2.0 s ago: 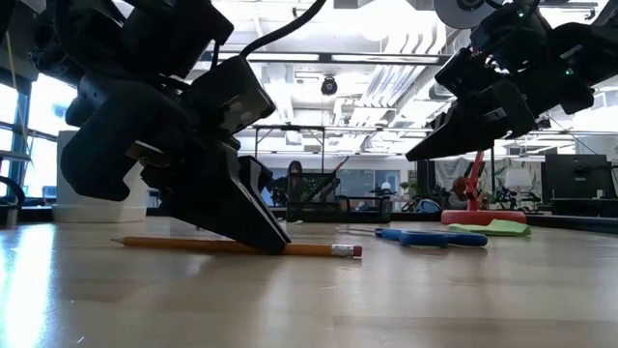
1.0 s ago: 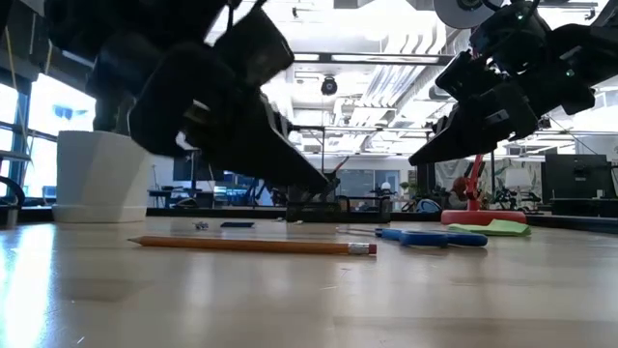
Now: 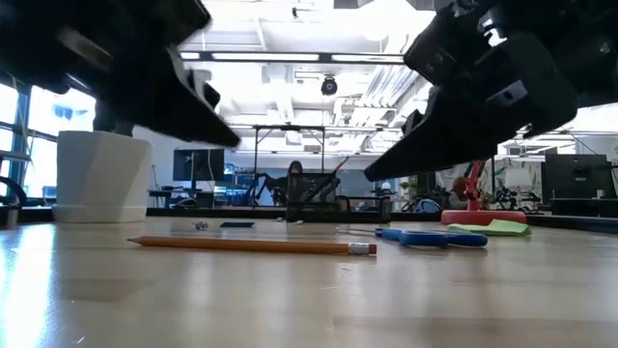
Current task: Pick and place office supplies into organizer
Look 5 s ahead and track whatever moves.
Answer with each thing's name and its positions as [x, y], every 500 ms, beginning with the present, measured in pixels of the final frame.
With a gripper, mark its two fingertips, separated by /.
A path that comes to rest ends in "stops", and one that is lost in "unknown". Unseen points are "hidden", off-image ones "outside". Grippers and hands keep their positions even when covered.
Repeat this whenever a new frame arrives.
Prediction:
orange pencil: [253, 245] [253, 245] [253, 245] [253, 245] [253, 245] [262, 245] [265, 246] [265, 246] [257, 246] [265, 239] [307, 184]
robot's left gripper: [244, 144]/[244, 144] [175, 106]/[175, 106] [165, 111]/[165, 111] [165, 111]/[164, 110] [164, 111]/[164, 111] [166, 113]/[166, 113] [167, 113]/[166, 113] [167, 113]/[166, 113] [167, 114]/[166, 113] [166, 115]/[166, 115] [157, 135]/[157, 135]
robot's right gripper: [375, 171]/[371, 173] [337, 175]/[334, 174] [334, 229]/[335, 228] [335, 220]/[336, 217] [345, 221]/[347, 217] [370, 239]/[370, 236] [371, 228]/[370, 227] [377, 258]/[377, 255] [382, 262]/[382, 261] [384, 243]/[383, 242] [397, 142]/[397, 142]

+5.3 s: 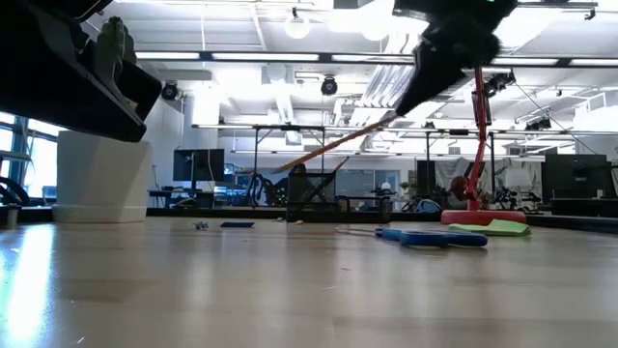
orange pencil: [336, 144] [328, 97] [336, 131] [341, 156] [334, 164] [326, 180] stops
robot's left gripper: [153, 139]/[152, 139] [153, 139]/[153, 139] [154, 151]/[154, 151] [176, 145]/[176, 145] [212, 159]/[212, 159] [211, 159]/[210, 159] [208, 161]/[208, 161] [224, 152]/[223, 152] [260, 149]/[260, 149] [248, 188]/[250, 192] [240, 218]/[239, 221]
robot's right gripper: [399, 114]/[399, 114] [368, 76]/[368, 75] [372, 120]/[372, 120] [369, 137]/[369, 136] [365, 135]/[364, 134] [359, 132]/[358, 127] [374, 167]/[376, 167] [364, 153]/[365, 154] [375, 144]/[375, 144] [377, 152]/[377, 152] [376, 150]/[376, 150]

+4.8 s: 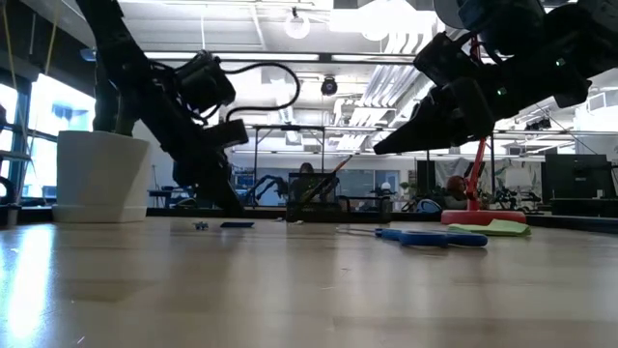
flat dark blue stick: [238, 224] [238, 224] [248, 211] [290, 181] [307, 168] hidden hidden hidden hidden hidden hidden
robot's left gripper: [242, 211]/[241, 214] [239, 223]/[238, 225] [248, 217]/[249, 218] [292, 164]/[294, 166] [309, 171]/[312, 174] [306, 172]/[308, 175] [314, 180]/[316, 181] [306, 192]/[310, 192] [298, 208]/[308, 209] [289, 212]/[300, 217] [286, 214]/[296, 220]

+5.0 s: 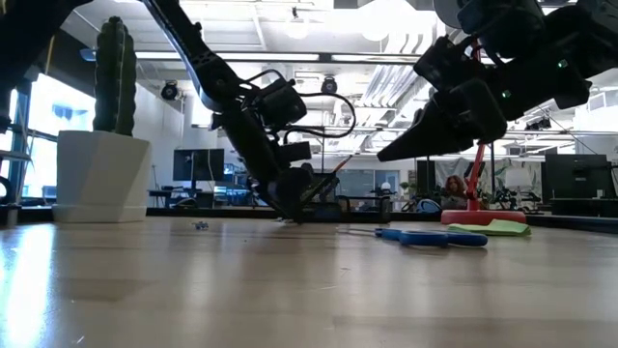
small pale green pushpin: [280, 219] hidden [280, 219] [280, 219] [280, 219] [281, 216] [284, 209] [286, 202] [288, 197] hidden [302, 220]
robot's left gripper: [286, 214]/[297, 219] [277, 222]/[285, 227] [272, 182]/[284, 184] [261, 207]/[272, 210] [268, 207]/[277, 211] [267, 214]/[277, 218] [267, 218]/[269, 219] [263, 207]/[264, 208] [291, 181]/[293, 182] [289, 177]/[296, 180] [290, 187]/[299, 187]

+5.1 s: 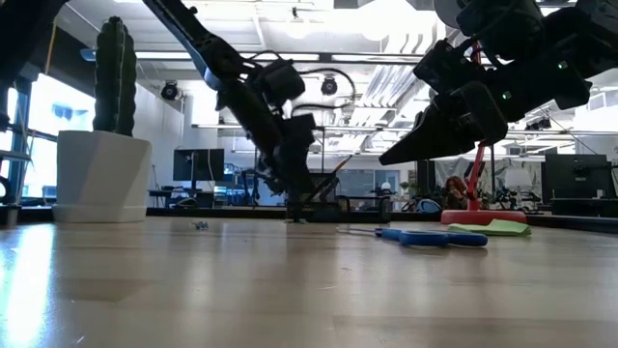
robot's left gripper: [301, 189]/[308, 190] [291, 190]/[294, 191] [256, 156]/[256, 155] [205, 137]/[205, 137] [178, 142]/[178, 142] [178, 145]/[177, 144] [178, 143]/[178, 143] [179, 143]/[178, 143] [177, 146]/[177, 146] stops
robot's right gripper: [382, 161]/[382, 161] [381, 163]/[381, 164] [346, 155]/[349, 157] [293, 181]/[299, 181] [301, 195]/[307, 197] [299, 210]/[308, 209] [295, 211]/[307, 212] [308, 216]/[317, 215] [313, 218]/[323, 218] [298, 191]/[306, 192] [302, 216]/[311, 215]

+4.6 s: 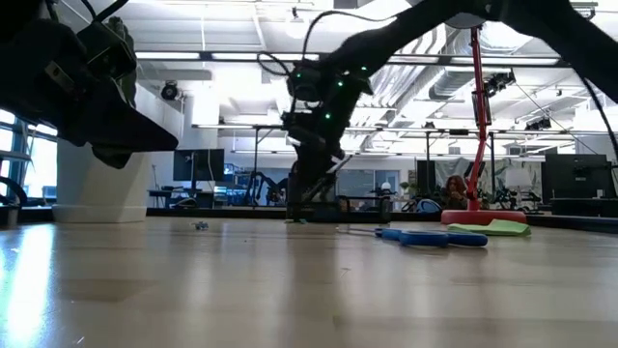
robot's left gripper: [179, 145]/[179, 145] [176, 149]/[176, 149] [177, 148]/[177, 148] [178, 147]/[177, 147] [180, 143]/[180, 142] [179, 148]/[179, 147] [177, 150]/[177, 149] [160, 89]/[159, 88] stops
robot's right gripper: [298, 189]/[306, 190] [299, 213]/[308, 213] [298, 214]/[310, 214] [299, 215]/[310, 215] [299, 216]/[308, 216] [302, 215]/[308, 216] [207, 191]/[221, 190] [193, 211]/[214, 214] [193, 203]/[218, 201] [191, 227]/[217, 224] [197, 231]/[211, 229]

